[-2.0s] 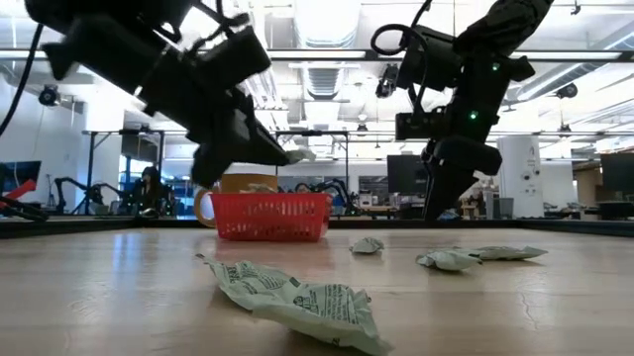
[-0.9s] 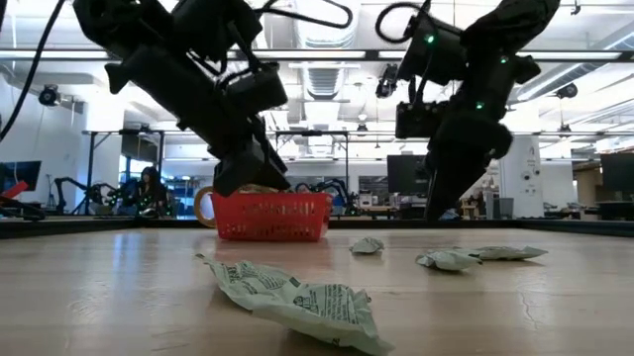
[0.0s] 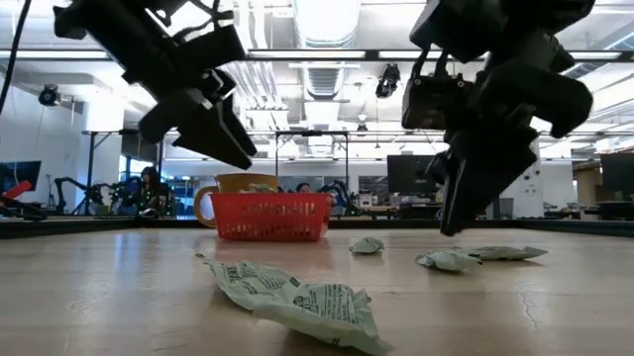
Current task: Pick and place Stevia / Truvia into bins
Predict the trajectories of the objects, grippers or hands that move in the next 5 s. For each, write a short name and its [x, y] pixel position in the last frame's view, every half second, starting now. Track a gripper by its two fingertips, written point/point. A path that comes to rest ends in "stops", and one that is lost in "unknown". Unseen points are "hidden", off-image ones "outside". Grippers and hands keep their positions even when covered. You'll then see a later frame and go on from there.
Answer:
pale green sweetener packet: [502, 253] [502, 251] [503, 251] [466, 243] [462, 244] [471, 244] [472, 241] [426, 214] [345, 150] [314, 150] [308, 160]
robot's left gripper: [252, 153]/[248, 165] [244, 150]/[237, 163] [235, 156]/[227, 169] [236, 156]/[228, 169] [236, 156]/[228, 169] [236, 156]/[228, 169] [236, 156]/[228, 169] [236, 156]/[228, 169] [230, 154]/[224, 163] [227, 144]/[220, 150] [227, 144]/[220, 150]
robot's right gripper: [454, 229]/[448, 232] [472, 255]/[466, 258] [468, 260]/[463, 261] [440, 246]/[437, 244] [439, 238]/[437, 235] [453, 245]/[451, 244] [459, 251]/[459, 250] [412, 220]/[412, 220] [330, 141]/[330, 141] [305, 147]/[305, 147] [302, 141]/[302, 141]

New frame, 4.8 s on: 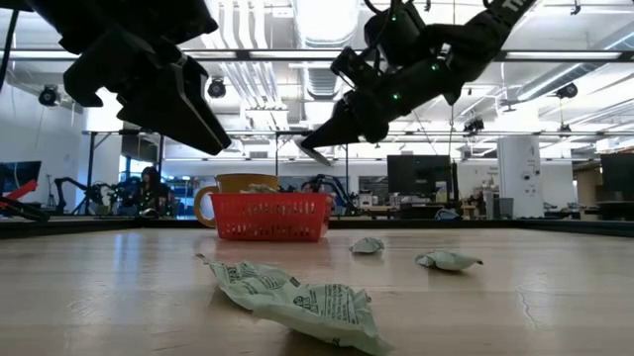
pale green sweetener packet: [312, 151] [302, 174] hidden hidden hidden hidden hidden hidden hidden hidden hidden
pale green sweetener packet: [250, 283] [250, 283] [250, 283] [250, 283] [250, 283] [250, 283] [250, 283] [261, 266] [275, 200] [282, 124] [274, 168]
robot's left gripper: [227, 144]/[220, 150] [227, 144]/[220, 150] [224, 151]/[215, 158] [232, 185]/[199, 189] [254, 244]/[195, 255] [275, 251]/[205, 265] [281, 278]/[219, 299] [257, 284]/[247, 288] [267, 193]/[266, 194] [277, 125]/[277, 126] [265, 173]/[265, 173]
robot's right gripper: [304, 146]/[304, 146] [295, 162]/[295, 162] [296, 174]/[296, 174] [308, 158]/[308, 158] [351, 156]/[345, 158] [354, 159]/[349, 160] [357, 163]/[352, 164] [368, 172]/[364, 173] stops

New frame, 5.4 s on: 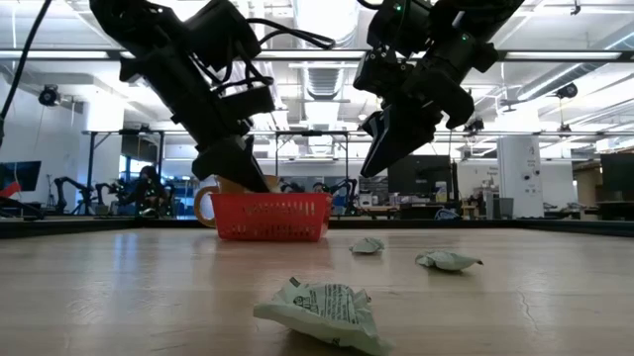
pale green sweetener packet: [367, 245] [367, 245] [367, 245] [367, 245] [367, 245] [365, 245] [363, 244] [347, 224] [323, 192] [303, 167] hidden
robot's left gripper: [264, 190]/[264, 190] [262, 188]/[262, 197] [252, 166]/[250, 175] [248, 113]/[245, 114] [232, 79]/[222, 75] [224, 85]/[212, 82] [224, 83]/[211, 79] [224, 83]/[211, 79] [225, 82]/[212, 78] [231, 87]/[219, 84] [234, 93]/[222, 91]
robot's right gripper: [368, 173]/[365, 174] [373, 177]/[371, 179] [370, 166]/[363, 170] [376, 162]/[369, 166] [355, 198]/[347, 202] [364, 242]/[358, 244] [363, 252]/[360, 252] [344, 214]/[344, 214] [300, 150]/[300, 150] [298, 167]/[298, 167] [298, 183]/[298, 181]

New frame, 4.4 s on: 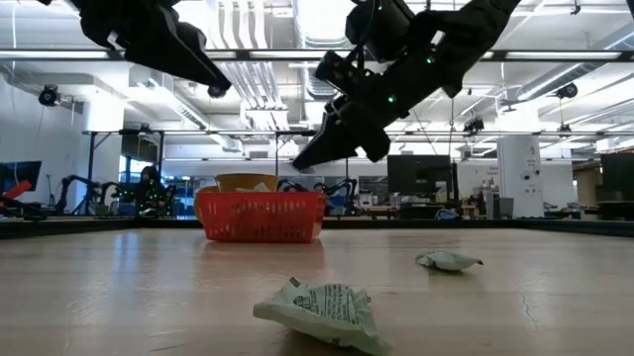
robot's left gripper: [228, 85]/[216, 82] [234, 93]/[222, 91] [232, 96]/[221, 94] [231, 101]/[219, 98] [231, 134]/[218, 138] [218, 133]/[196, 132] [201, 131]/[165, 128] stops
robot's right gripper: [298, 165]/[298, 165] [297, 182]/[297, 180] [311, 153]/[308, 151] [397, 179]/[380, 184] [426, 170]/[407, 179] [434, 181]/[416, 190] [436, 214]/[419, 215] [468, 255]/[455, 253] [457, 250]/[447, 249] [440, 267]/[425, 262] [439, 267]/[425, 263]

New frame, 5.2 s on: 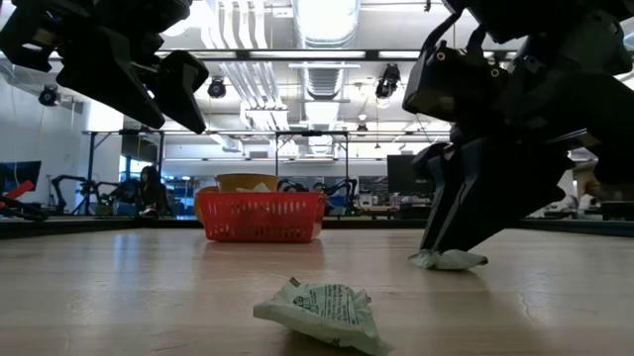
pale green sweetener packet: [448, 259] [431, 248] [377, 209] [313, 169] [298, 184] hidden hidden hidden hidden hidden hidden
robot's left gripper: [201, 130]/[166, 126] [201, 130]/[166, 126] [201, 130]/[166, 126] [219, 109]/[190, 98] [219, 136]/[190, 128] [224, 149]/[197, 142] [251, 175]/[223, 176] [233, 170]/[164, 162] [228, 63]/[100, 68] [311, 152]/[162, 207] [349, 247]/[215, 318]
robot's right gripper: [436, 258]/[426, 255] [427, 251]/[427, 251] [373, 198]/[373, 198] [317, 159]/[317, 159] [313, 175]/[313, 175] [312, 180]/[312, 176] [329, 163]/[325, 159] [354, 127]/[348, 128] [396, 115]/[389, 118] [408, 126]/[403, 127] [408, 126]/[404, 128]

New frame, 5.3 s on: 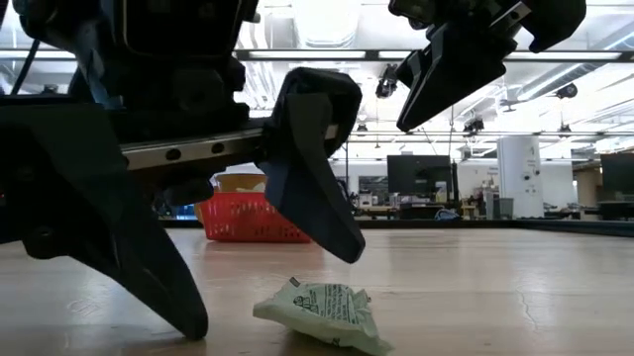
pale green sweetener packet: [324, 314] [324, 314] [332, 305] [343, 292] [354, 280] [341, 220] [304, 154] [266, 138] [278, 152] hidden hidden
robot's left gripper: [351, 262]/[225, 328] [370, 287]/[268, 330] [355, 296]/[294, 323] [344, 301]/[311, 317] [332, 300]/[330, 300] [325, 235]/[322, 236] [293, 168]/[292, 169] [240, 127]/[240, 128] [268, 155]/[268, 155] [267, 171]/[267, 177] [267, 123]/[268, 134]
robot's right gripper: [408, 126]/[404, 128] [408, 126]/[404, 128] [408, 127]/[404, 129] [409, 128]/[405, 130] [409, 128]/[405, 130] [410, 130]/[406, 132] [411, 131]/[407, 133] [406, 131]/[402, 132] [402, 130]/[399, 131] [402, 130]/[398, 131] [389, 109]/[386, 110]

